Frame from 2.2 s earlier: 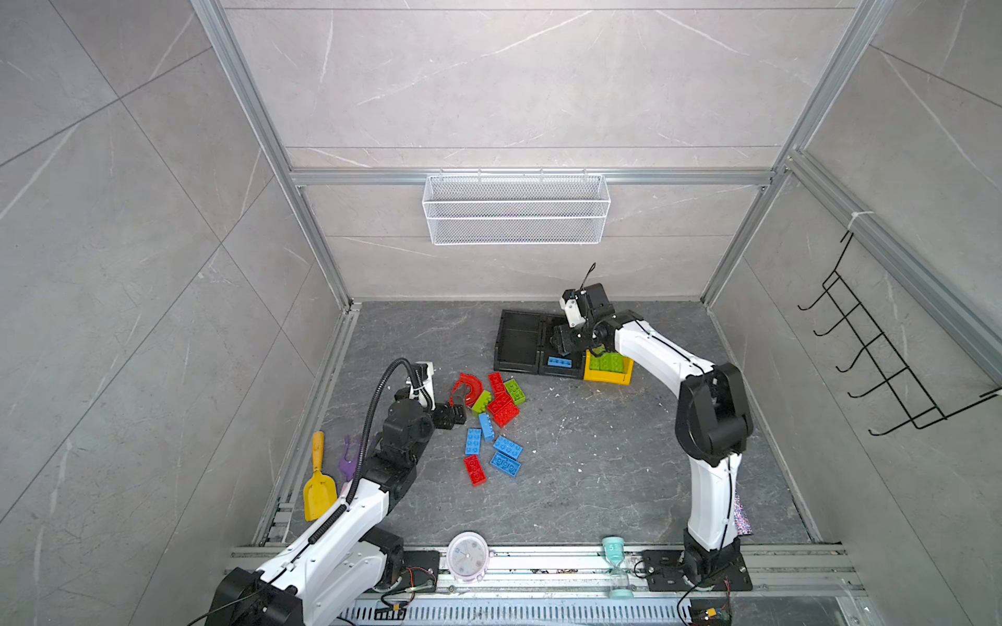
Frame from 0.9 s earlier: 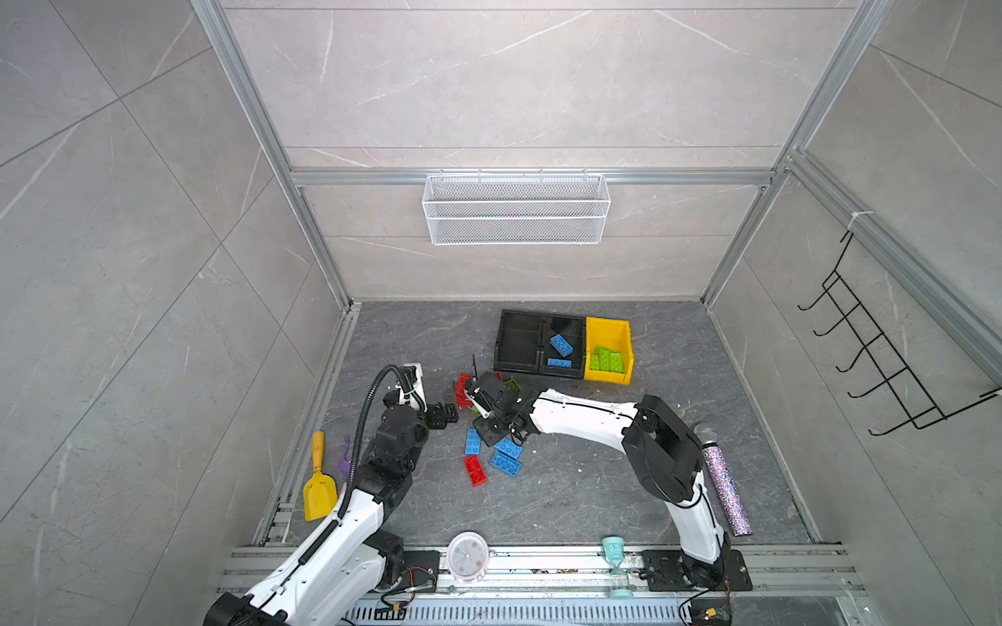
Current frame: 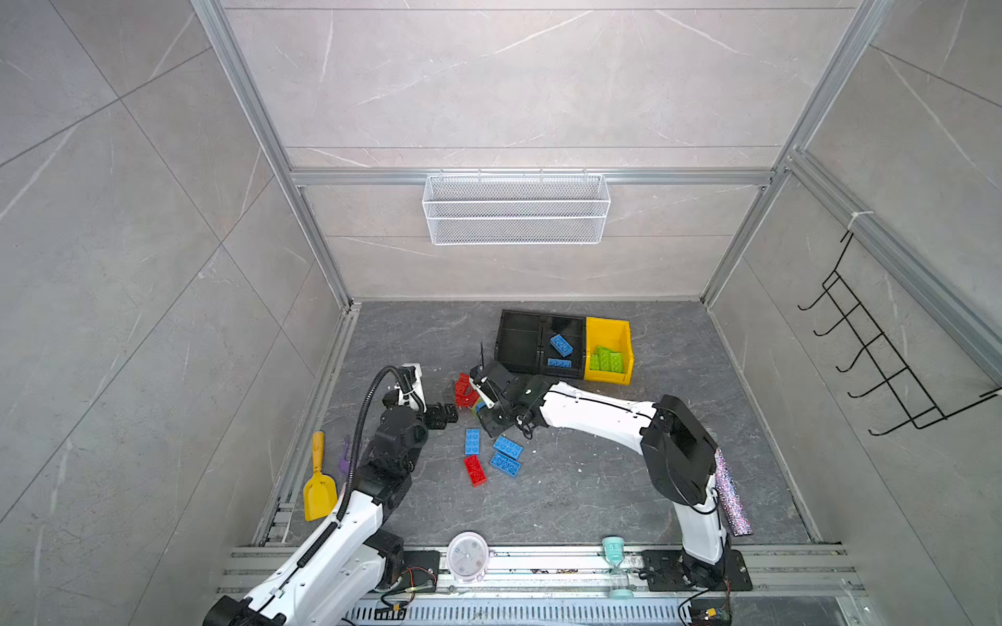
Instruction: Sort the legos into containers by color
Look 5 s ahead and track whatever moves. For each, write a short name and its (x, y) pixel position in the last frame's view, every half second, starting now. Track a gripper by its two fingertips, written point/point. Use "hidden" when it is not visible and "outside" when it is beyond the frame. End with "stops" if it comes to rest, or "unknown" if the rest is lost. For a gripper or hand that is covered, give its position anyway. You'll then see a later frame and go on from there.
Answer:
blue lego brick: (484, 413) (536, 351) (556, 348) hidden (562, 352) stops
right gripper: (492, 435)/(481, 418) (541, 369)/(536, 352) (556, 350)/(551, 333) (561, 364)/(554, 348) (525, 448)/(512, 433) (520, 456)/(506, 442) (520, 451)/(506, 437) (522, 446)/(508, 432) (531, 441)/(518, 426) stops

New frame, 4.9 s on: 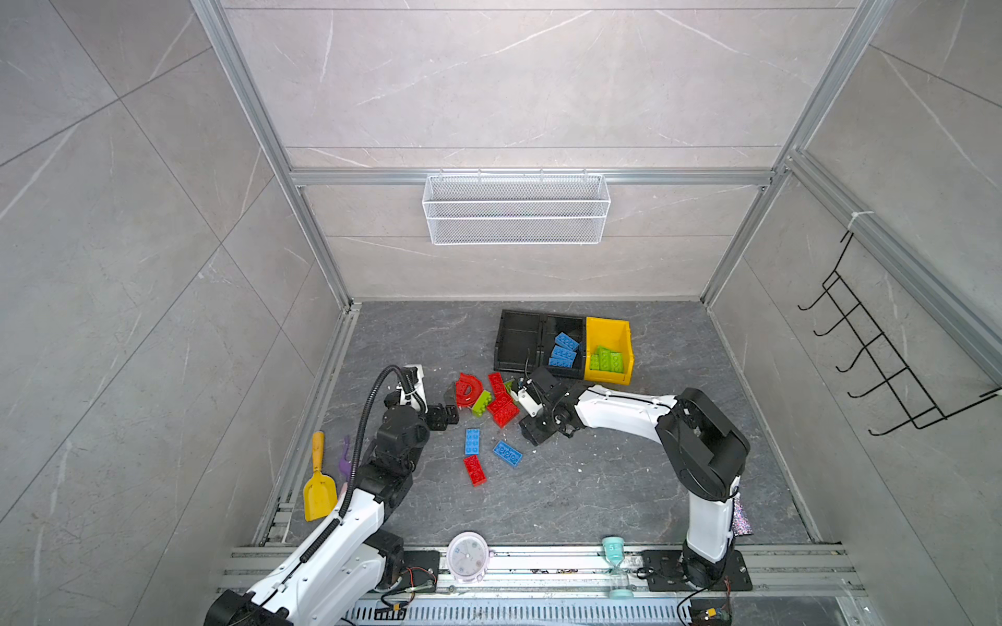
blue lego brick: (507, 454) (507, 454) (507, 454) (507, 454) (507, 454) (507, 454) (507, 454) hidden hidden (561, 330) hidden
right gripper: (535, 443)/(523, 429) (540, 432)/(528, 418) (557, 358)/(549, 344) (565, 347)/(557, 332) (564, 370)/(555, 353) (533, 446)/(519, 431) (512, 467)/(498, 451) (514, 461)/(500, 446) (532, 422)/(521, 408) (565, 346)/(557, 330) (547, 364)/(537, 348)

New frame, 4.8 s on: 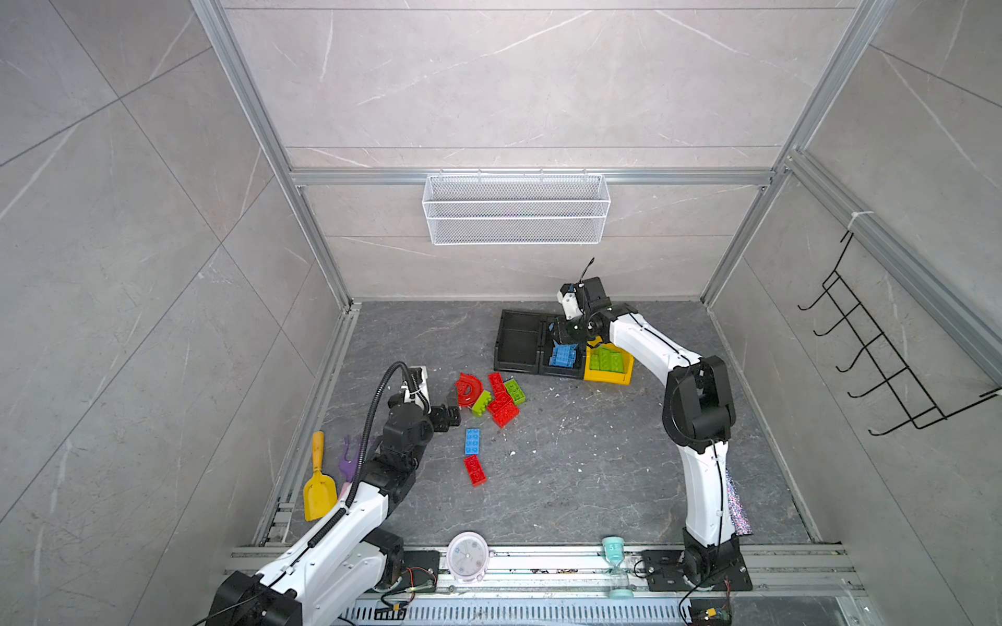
red lego brick: (474, 469) (474, 469) (474, 469) hidden hidden hidden (518, 346) stops
left gripper: (459, 408)/(459, 423) (453, 405)/(455, 419) (438, 393)/(447, 417) (429, 384)/(441, 415) (429, 383)/(441, 415) (429, 383)/(441, 415) (430, 385)/(443, 416) (435, 388)/(446, 418) (440, 388)/(450, 417) stops
right gripper: (559, 343)/(551, 327) (528, 395)/(517, 379) (494, 456)/(480, 439) (478, 484)/(465, 467) (480, 485)/(467, 468) (509, 432)/(499, 416) (523, 371)/(517, 355) (524, 347)/(518, 330) (524, 369)/(517, 353) (524, 390)/(515, 376) (524, 396)/(515, 382)

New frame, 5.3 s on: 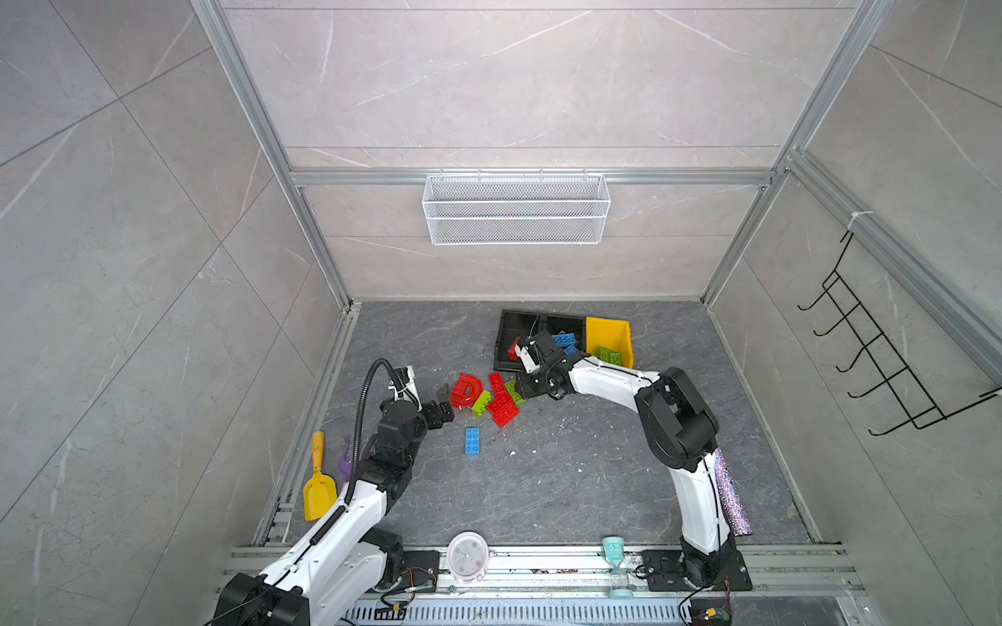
green lego brick: (514, 391) (527, 399) hidden hidden (553, 379) (603, 351) stops
left gripper: (446, 388)/(454, 416) (446, 388)/(454, 416) (446, 388)/(454, 416) (446, 388)/(454, 416) (446, 388)/(454, 416) (447, 388)/(454, 417) (452, 394)/(458, 423) (467, 413)/(470, 439) (478, 428)/(479, 452) (483, 435)/(480, 456) (484, 437)/(479, 453)
right gripper: (524, 398)/(515, 383) (540, 405)/(529, 389) (536, 410)/(525, 394) (533, 412)/(524, 398) (559, 396)/(551, 381) (602, 362)/(599, 344) (600, 359)/(598, 342) (601, 380)/(595, 361) (602, 395)/(593, 374) stops

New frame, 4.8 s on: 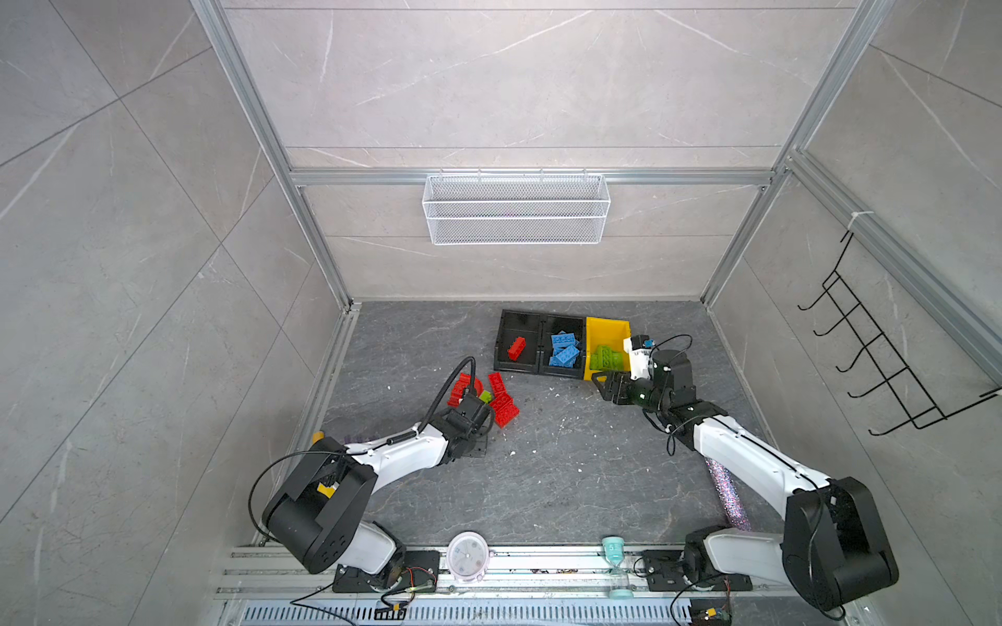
left gripper: (484, 437)/(479, 454) (490, 426)/(485, 443) (523, 378)/(518, 398) (562, 341)/(556, 360) (567, 329)/(562, 347) (533, 335)/(529, 353) (478, 377)/(477, 400) (445, 395)/(449, 420) (427, 403)/(436, 430) stops
right gripper: (603, 399)/(593, 377) (603, 399)/(594, 377) (604, 399)/(595, 376) (604, 400)/(595, 377) (603, 402)/(593, 379) (580, 414)/(567, 390) (549, 415)/(535, 393) (528, 417)/(514, 398) (522, 422)/(508, 403) (513, 418)/(500, 400) (503, 405)/(493, 387)

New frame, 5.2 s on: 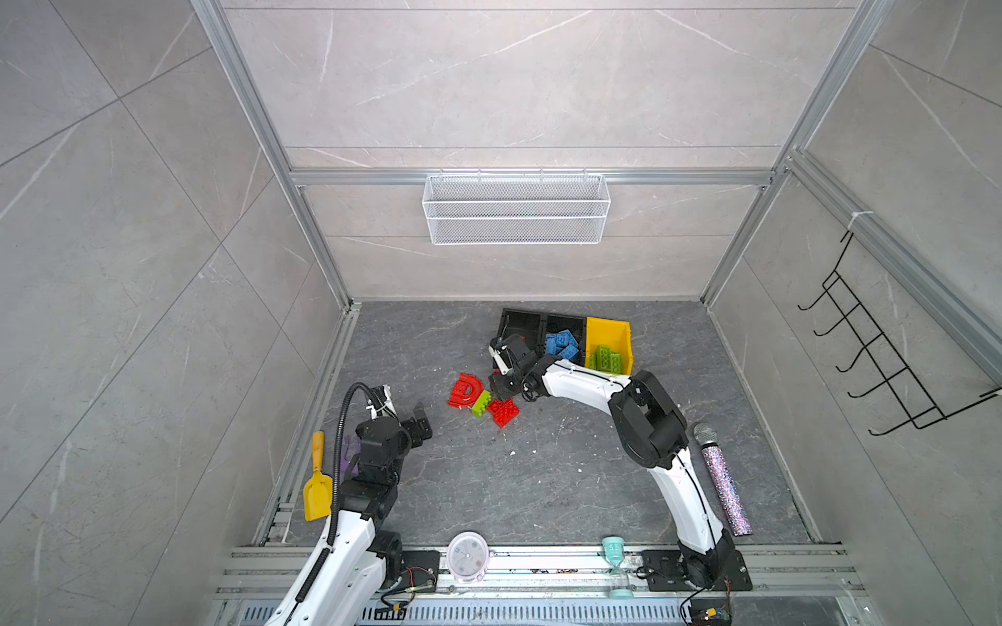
red lego brick: (496, 382) hidden (493, 375) (503, 347) (520, 321) (521, 315) (528, 351) hidden (524, 347) stops
right gripper: (499, 399)/(490, 380) (494, 405)/(485, 387) (499, 395)/(491, 377) (514, 368)/(507, 351) (529, 340)/(525, 324) (529, 332)/(526, 316) (523, 347)/(517, 328) (524, 368)/(515, 347) (518, 412)/(507, 392) (523, 415)/(513, 395) (532, 416)/(521, 396)

